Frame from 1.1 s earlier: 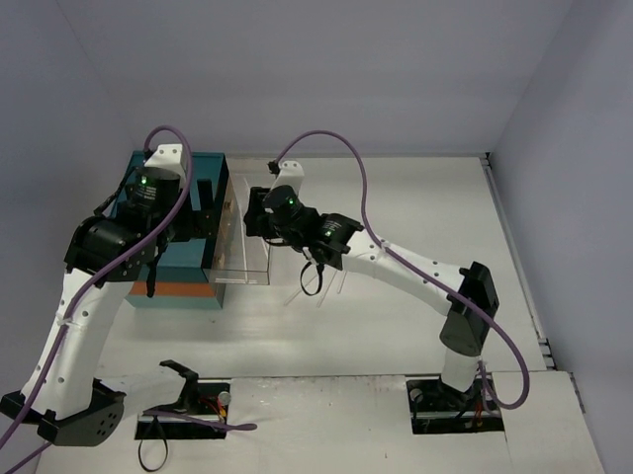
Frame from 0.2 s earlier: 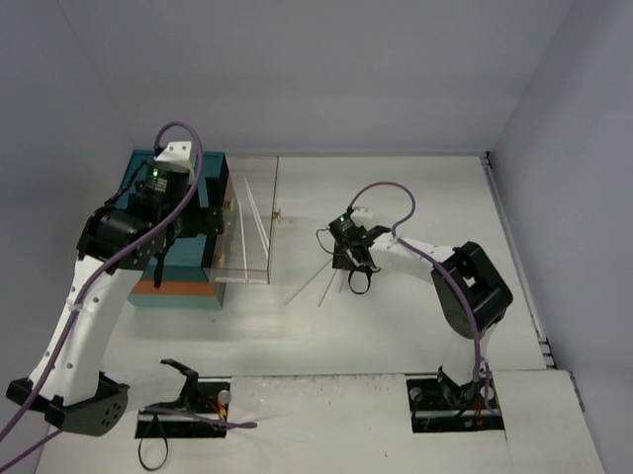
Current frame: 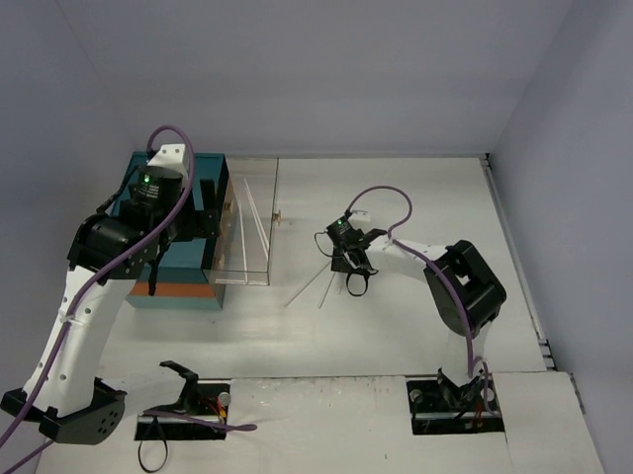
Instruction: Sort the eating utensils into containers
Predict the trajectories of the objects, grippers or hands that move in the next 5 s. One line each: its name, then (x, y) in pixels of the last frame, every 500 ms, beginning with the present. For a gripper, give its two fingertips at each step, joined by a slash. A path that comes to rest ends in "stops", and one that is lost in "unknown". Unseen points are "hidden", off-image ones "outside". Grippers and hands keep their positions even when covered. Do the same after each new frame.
white chopstick: (344, 262) hidden (338, 221) (277, 227) (257, 230) stops
white chopstick: (334, 272) (334, 272) (334, 272) (334, 272) (334, 272) (334, 271) (329, 271) hidden (296, 175) (243, 212) (232, 222)
robot's right gripper: (340, 268)/(349, 269) (373, 267)/(373, 267) (331, 185)/(331, 185) (248, 211)/(251, 211) (291, 204)/(308, 205) (327, 262)/(339, 263) (326, 276)/(333, 277) (370, 272)/(370, 272) (312, 187)/(312, 187) (245, 202)/(251, 202) (295, 191)/(313, 193)

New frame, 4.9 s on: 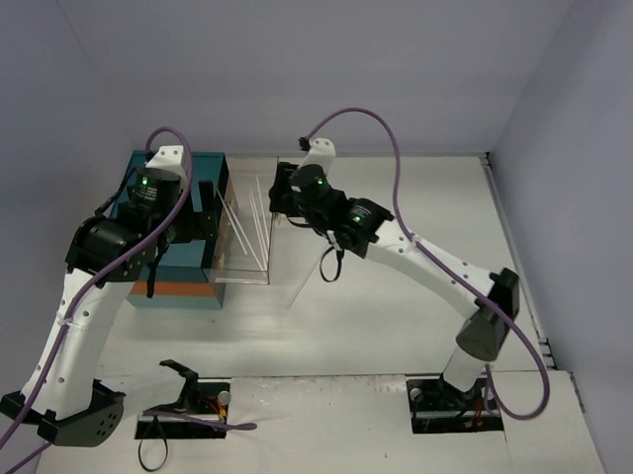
white chopstick: (258, 230) (258, 230) (258, 230) (258, 230) (258, 230) (258, 230) (258, 230) (258, 230) (258, 230) (233, 230) hidden
white chopstick: (309, 276) (309, 276) (310, 276) (337, 274) (333, 201) (263, 187) (246, 220) (245, 227) (245, 227) hidden hidden
white chopstick: (245, 236) (245, 236) (245, 236) (245, 236) (245, 236) (245, 236) (245, 236) (245, 236) (245, 236) (220, 236) hidden
clear drawer with brass knob: (244, 222) (244, 222) (244, 222) (244, 222) (244, 222) (244, 222) (244, 222) (244, 222) (244, 222) (219, 221) (195, 221)
robot's left gripper: (170, 223)/(210, 221) (173, 223)/(213, 221) (173, 223)/(213, 221) (172, 223)/(213, 221) (175, 218)/(215, 217) (174, 218)/(214, 216) (182, 212)/(222, 211) (261, 192)/(298, 197) (290, 214)/(323, 220) (257, 214)/(290, 217) (214, 207)/(248, 209)
robot's right gripper: (272, 192)/(289, 193) (323, 232)/(340, 236) (310, 271)/(321, 272) (331, 274)/(331, 274) (340, 206)/(340, 206) (253, 170)/(253, 170) (254, 182)/(276, 183) (387, 173)/(424, 183) (419, 213)/(457, 223) (420, 222)/(459, 232) (417, 223)/(456, 232)

